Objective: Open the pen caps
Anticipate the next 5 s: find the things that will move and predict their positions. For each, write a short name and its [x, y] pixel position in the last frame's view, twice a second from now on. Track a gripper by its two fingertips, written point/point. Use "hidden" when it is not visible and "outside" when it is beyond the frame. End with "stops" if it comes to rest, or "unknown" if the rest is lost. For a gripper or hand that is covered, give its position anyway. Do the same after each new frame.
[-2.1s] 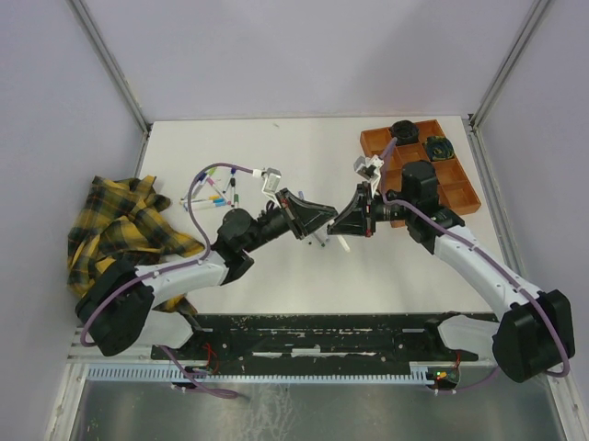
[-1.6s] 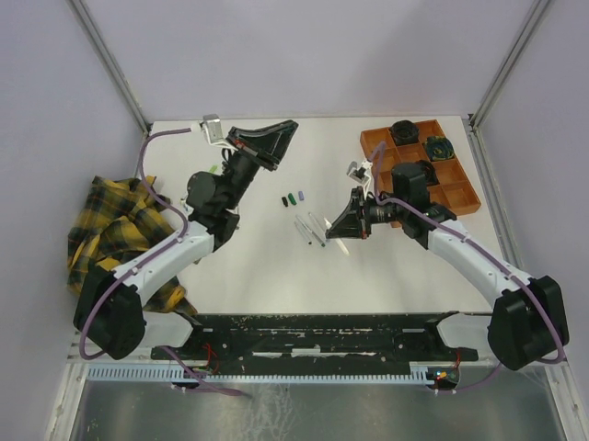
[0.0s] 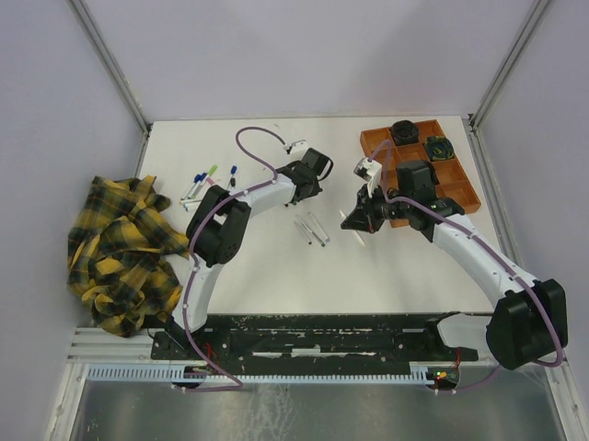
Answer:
white pen with pink tip: [352, 228] [352, 228] [352, 228] [348, 228] [344, 228] [335, 224] [331, 223] stops
robot's left gripper: [309, 190]/[310, 190] [307, 192]/[311, 191] [307, 194]/[312, 193] [297, 177]/[303, 176] [262, 215]/[271, 214] [243, 240]/[259, 239] [236, 246]/[253, 245] [235, 246]/[252, 245] [231, 234]/[252, 232] [227, 215]/[250, 212] [232, 213]/[244, 211]
robot's right gripper: [344, 223]/[344, 223] [344, 223]/[344, 223] [344, 222]/[344, 222] [343, 224]/[343, 224] [343, 223]/[343, 223] [326, 219]/[327, 219] [326, 219]/[328, 218] [325, 222]/[331, 220] [326, 212]/[332, 209] [338, 201]/[343, 193] [345, 218]/[350, 210]

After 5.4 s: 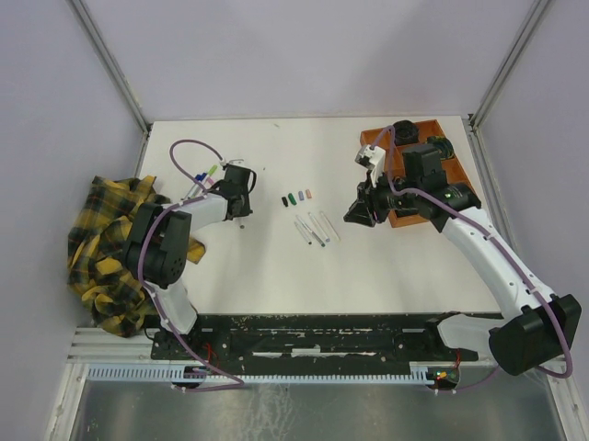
white pen with green tip: [240, 212] [247, 216] [260, 219] [275, 222] [292, 222] [301, 215] [317, 213] [320, 214] [323, 216] [330, 219] [331, 223]
green pen cap: hidden hidden [259, 197] [272, 198] [288, 197] [296, 191] [311, 188] [314, 190] [317, 193] [322, 201] [322, 205]
robot's left gripper: [240, 211]/[243, 211] [247, 220]/[248, 220] [260, 217]/[260, 217] [280, 223]/[281, 223] [289, 218]/[290, 218] [301, 211]/[301, 212] [317, 209]/[317, 209] [324, 209]/[325, 210] [309, 198]/[321, 209] [307, 202]/[320, 213] [303, 201]/[315, 211]
robot's right gripper: [345, 217]/[350, 209] [342, 219]/[347, 211] [335, 225]/[338, 218] [333, 224]/[335, 216] [332, 225]/[334, 215] [329, 226]/[331, 214] [319, 233]/[320, 222] [318, 229]/[318, 227] [323, 230]/[323, 228] [333, 237]/[333, 234] [334, 240]/[335, 238]

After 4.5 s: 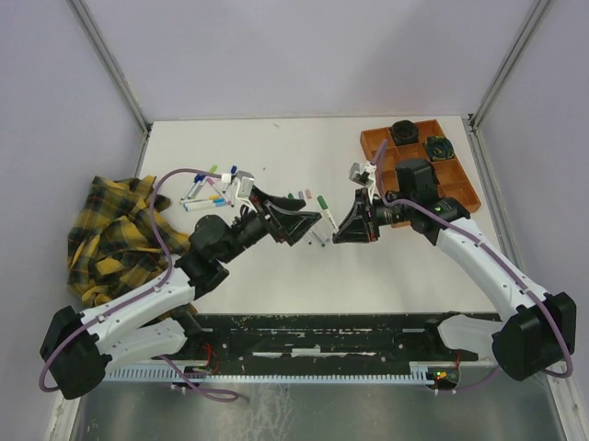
white pen with green tip: [330, 220] [331, 223] [330, 225] [329, 226] [330, 228] [331, 232] [330, 232] [324, 231] [345, 219] [355, 217] [358, 217]
green pen cap: [322, 202] [322, 206] [320, 209] [321, 210] [322, 210] hidden hidden [272, 141] [290, 170] hidden hidden
robot's left gripper: [306, 202]/[320, 213] [304, 201]/[316, 211] [312, 196]/[322, 205] [322, 203]/[325, 206] [326, 207]/[326, 207] [324, 209]/[324, 209] [322, 206]/[322, 206] [279, 142]/[279, 142] [288, 161]/[288, 161] [312, 181]/[312, 181] [320, 183]/[320, 183]
robot's right gripper: [333, 237]/[333, 235] [334, 240]/[335, 238] [333, 242]/[333, 240] [332, 244]/[332, 241] [331, 244]/[331, 242] [326, 240]/[326, 233] [321, 233]/[321, 233] [317, 229]/[317, 229] [341, 220]/[341, 220] [353, 219]/[353, 219] [355, 218]/[355, 218]

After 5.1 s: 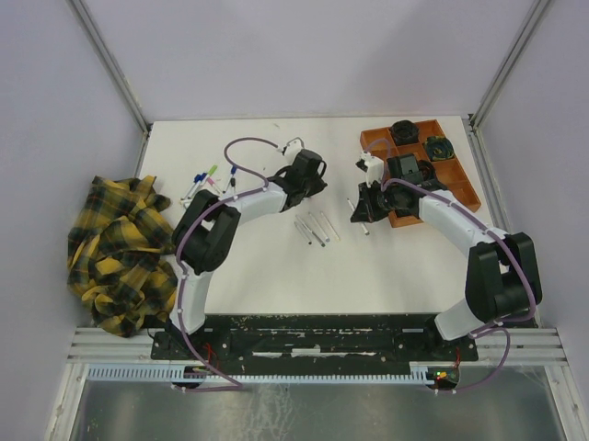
white pen with green tip: [358, 217] [358, 218] [357, 220] [356, 222] [352, 223] [344, 218] [340, 219] stops
robot's left gripper: [321, 183]/[321, 183] [318, 189]/[318, 189] [314, 190]/[318, 189] [312, 190]/[318, 187] [293, 198]/[301, 197] [255, 234]/[272, 235] [250, 235]/[267, 236] [249, 236]/[266, 236] [248, 236]/[266, 237] [244, 216]/[263, 213] [230, 183]/[243, 180]
robot's right gripper: [355, 218]/[355, 218] [355, 219]/[355, 219] [355, 221]/[355, 221] [354, 223]/[354, 223] [349, 226]/[351, 225] [338, 218]/[340, 218] [337, 221]/[341, 220] [336, 222]/[341, 220] [337, 213]/[342, 212] [338, 201]/[343, 196] [341, 205]/[345, 200]

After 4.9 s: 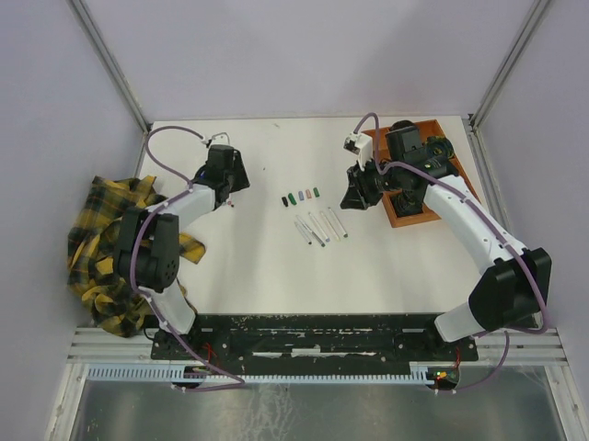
white pen with black tip: [233, 194] [233, 194] [233, 194] [233, 194] [233, 194] [234, 194] [235, 194] [239, 194] [258, 196] [291, 213] [304, 220]
black pen cap: hidden hidden hidden hidden hidden hidden hidden hidden [258, 181] [288, 195] [299, 201]
robot's left gripper: [230, 183]/[244, 179] [232, 189]/[238, 188] [232, 190]/[238, 188] [232, 190]/[238, 189] [229, 191]/[238, 190] [231, 193]/[236, 192] [233, 194]/[236, 193] [237, 194]/[237, 194] [258, 194]/[258, 194] [291, 212]/[291, 212] [309, 224]/[309, 224]
robot's right gripper: [341, 205]/[346, 200] [341, 207]/[345, 202] [341, 207]/[345, 202] [341, 207]/[345, 202] [340, 208]/[344, 203] [340, 208]/[344, 203] [339, 209]/[343, 204] [339, 209]/[343, 204] [341, 202]/[344, 198] [336, 197]/[337, 189] [328, 208]/[325, 196]

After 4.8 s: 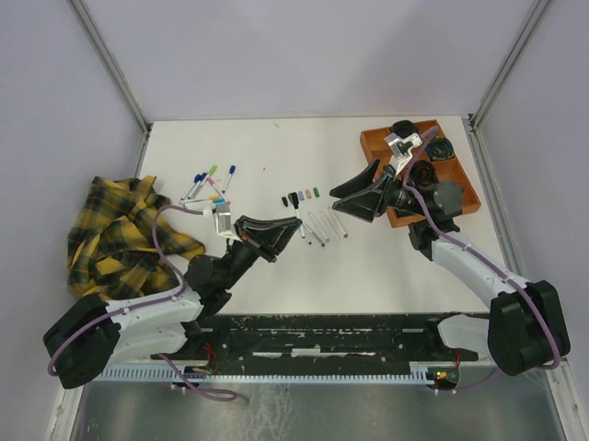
white pen with black tip: [299, 219] [312, 223] [319, 225] [319, 226] [319, 226] [320, 231] [321, 234] [321, 234] [321, 234] [318, 226] [316, 230]
black pen cap: [294, 199] [307, 204] [315, 205] [314, 206] [313, 207] hidden hidden hidden hidden hidden [271, 124]
robot's left gripper: [300, 218]/[300, 218] [316, 224]/[316, 224] [320, 224]/[320, 224] [321, 224]/[321, 224] [304, 224]/[313, 236] [295, 210]/[307, 218] [316, 214]/[321, 217] [316, 213]/[319, 215] [317, 213]/[317, 213] [314, 205]/[314, 205] [270, 118]/[270, 118]
robot's right gripper: [333, 203]/[330, 191] [319, 214]/[317, 204] [312, 220]/[311, 216] [311, 217]/[311, 217] [311, 219]/[311, 219] [312, 228]/[312, 228] stops

